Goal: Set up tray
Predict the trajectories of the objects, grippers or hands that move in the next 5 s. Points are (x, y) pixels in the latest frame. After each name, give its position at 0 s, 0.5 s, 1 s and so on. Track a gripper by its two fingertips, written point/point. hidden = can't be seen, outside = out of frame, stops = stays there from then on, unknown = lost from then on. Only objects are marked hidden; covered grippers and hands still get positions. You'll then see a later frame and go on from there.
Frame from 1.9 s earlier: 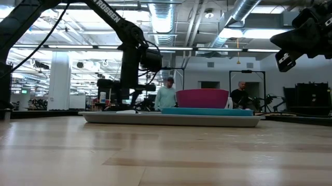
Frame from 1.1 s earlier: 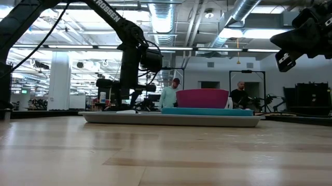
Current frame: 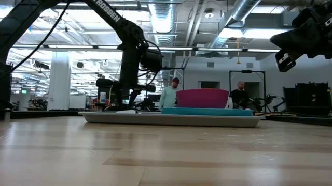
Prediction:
robot's left gripper: (121, 112)/(126, 112) (117, 118)/(123, 118) (119, 118)/(124, 118) (120, 115)/(126, 115) (124, 116)/(129, 116) (122, 116)/(126, 116) (125, 116)/(125, 116) (124, 115)/(124, 115) (124, 108)/(124, 108) (122, 112)/(122, 112) (121, 113)/(122, 113)

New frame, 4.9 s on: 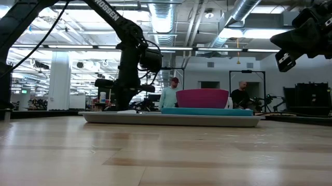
robot's left gripper: (121, 113)/(121, 113) (120, 112)/(124, 113) (134, 96)/(139, 96) (187, 48)/(191, 46) outside outside outside outside (90, 30)/(87, 25) (84, 53)/(80, 49) (85, 54)/(81, 50)

